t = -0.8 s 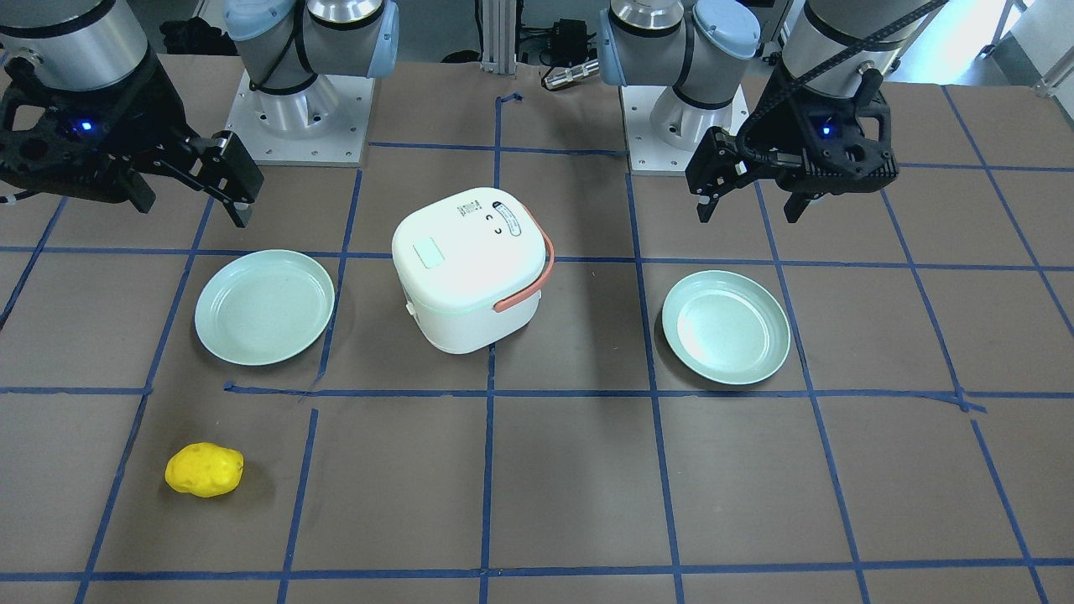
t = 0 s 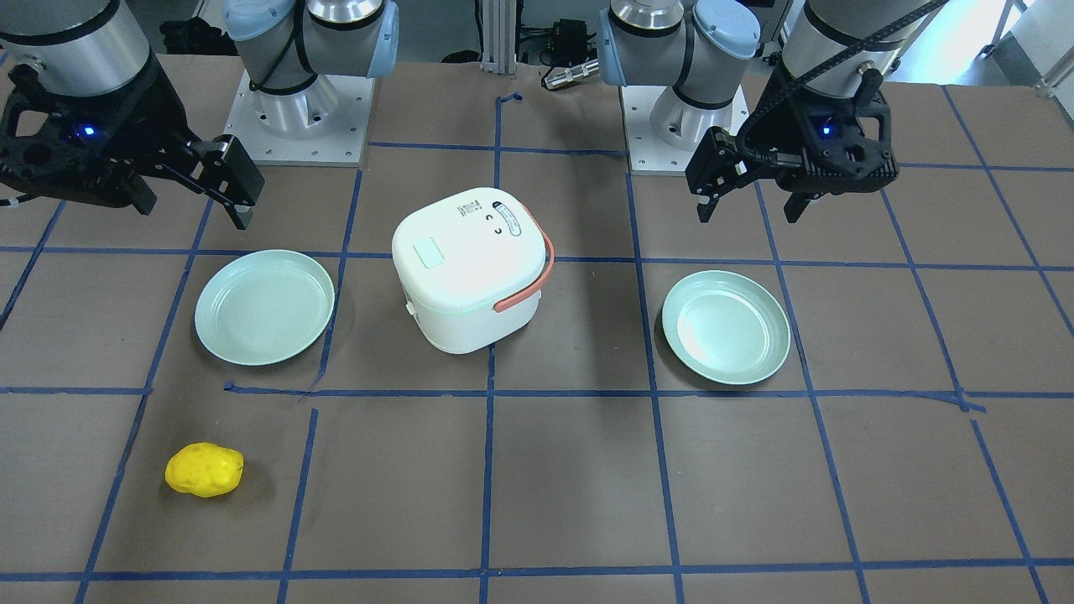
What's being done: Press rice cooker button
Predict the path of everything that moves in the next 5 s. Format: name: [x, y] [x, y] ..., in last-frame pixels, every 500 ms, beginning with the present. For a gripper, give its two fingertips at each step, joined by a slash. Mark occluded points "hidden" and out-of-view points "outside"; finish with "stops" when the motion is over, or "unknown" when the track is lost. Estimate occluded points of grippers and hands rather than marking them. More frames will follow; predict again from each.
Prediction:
white rice cooker lid: [468, 240] [468, 240] [468, 240] [468, 240] [468, 240] [468, 240] [468, 240] [468, 240] [468, 240] [475, 225] [486, 199]
left gripper: [146, 213]/[243, 228] [148, 216]/[244, 231] [155, 219]/[248, 233] [213, 225]/[280, 232] [289, 234]/[334, 239] [365, 244]/[388, 247] [418, 251]/[427, 252] [419, 253]/[428, 254] [421, 256]/[429, 256] [402, 249]/[429, 250] [370, 237]/[428, 238]

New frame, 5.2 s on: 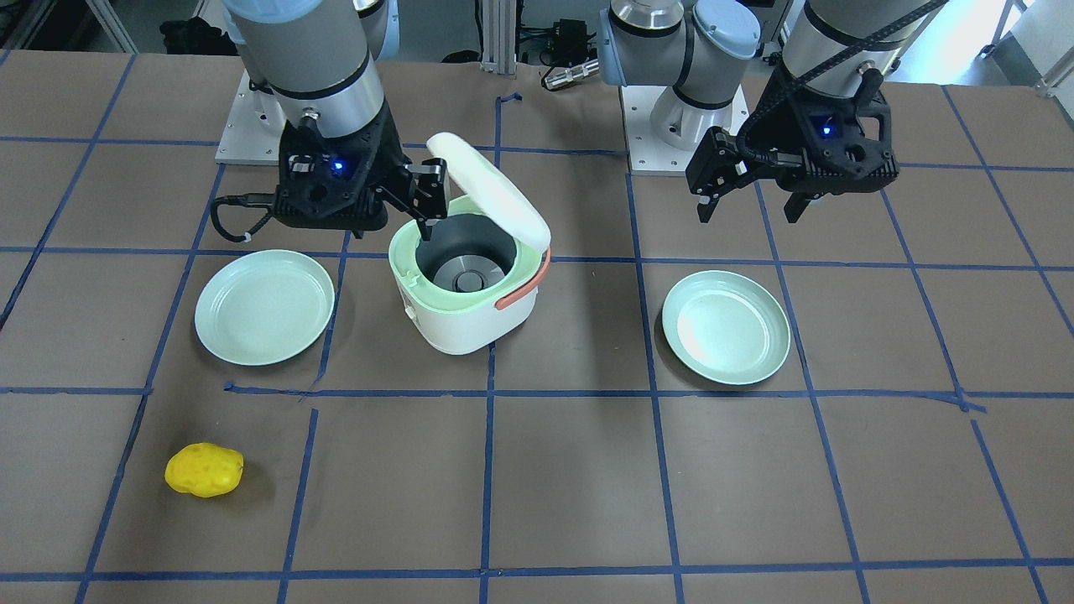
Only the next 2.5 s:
white rice cooker lid: [490, 191] [499, 184] [509, 176] stops
left gripper: [361, 233]/[428, 235] [292, 225]/[371, 231] [223, 216]/[314, 227] [178, 210]/[276, 225] [188, 212]/[285, 225] [195, 213]/[290, 225]

